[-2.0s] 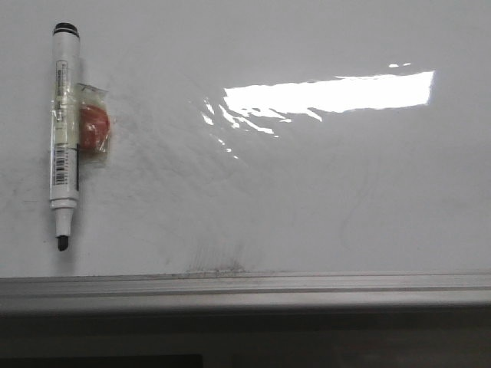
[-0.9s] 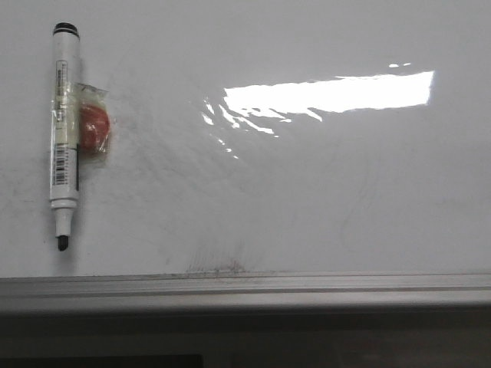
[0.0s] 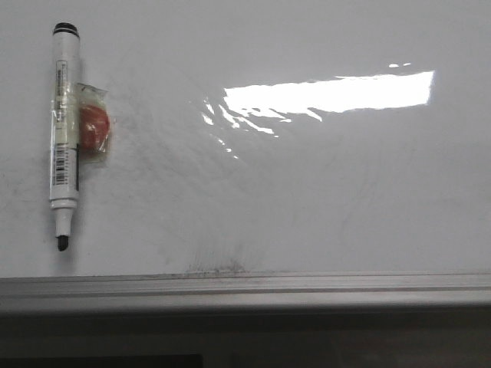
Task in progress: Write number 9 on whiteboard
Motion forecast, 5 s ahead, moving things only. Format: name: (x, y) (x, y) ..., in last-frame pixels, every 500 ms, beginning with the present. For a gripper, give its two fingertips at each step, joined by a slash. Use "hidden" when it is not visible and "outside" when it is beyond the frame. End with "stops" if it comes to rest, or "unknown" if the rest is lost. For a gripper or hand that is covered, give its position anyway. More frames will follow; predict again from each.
white marker with taped red magnet: (66, 136) (66, 136) (66, 136) (66, 136) (66, 136) (66, 136) (66, 136) (66, 136) (74, 135) (112, 132) (151, 129)
left gripper: outside outside outside outside outside outside outside outside (115, 152)/(100, 147) (133, 167)/(120, 153) (152, 182)/(140, 159)

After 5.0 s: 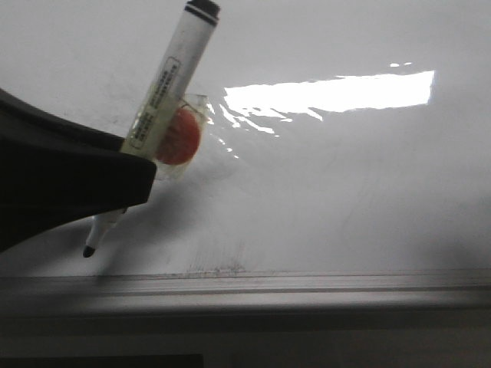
white marker with taped red magnet: (151, 129) (175, 131) (180, 132) (193, 91) (210, 41) (225, 0) (232, 0) (230, 80) (172, 84) (128, 79) (130, 79)
left gripper: (152, 182)/(140, 159) (167, 200)/(154, 165) (170, 203)/(156, 166) outside outside outside outside outside (83, 121)/(61, 82) (144, 149)/(123, 110) (142, 146)/(123, 114)
right gripper: outside (219, 103)/(276, 98) (186, 85)/(241, 86) outside outside outside outside (229, 26)/(262, 38) (184, 5)/(218, 12) (150, 0)/(183, 0) (151, 0)/(183, 0)

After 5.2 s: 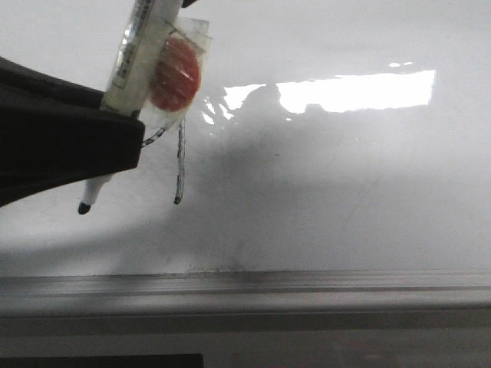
white marker with taped red magnet: (131, 78) (35, 55) (35, 110) (46, 130) stops
left gripper: (141, 144)/(123, 115) (56, 87)/(42, 94) (56, 142)/(41, 147) (71, 151)/(41, 164) outside outside outside outside outside outside outside

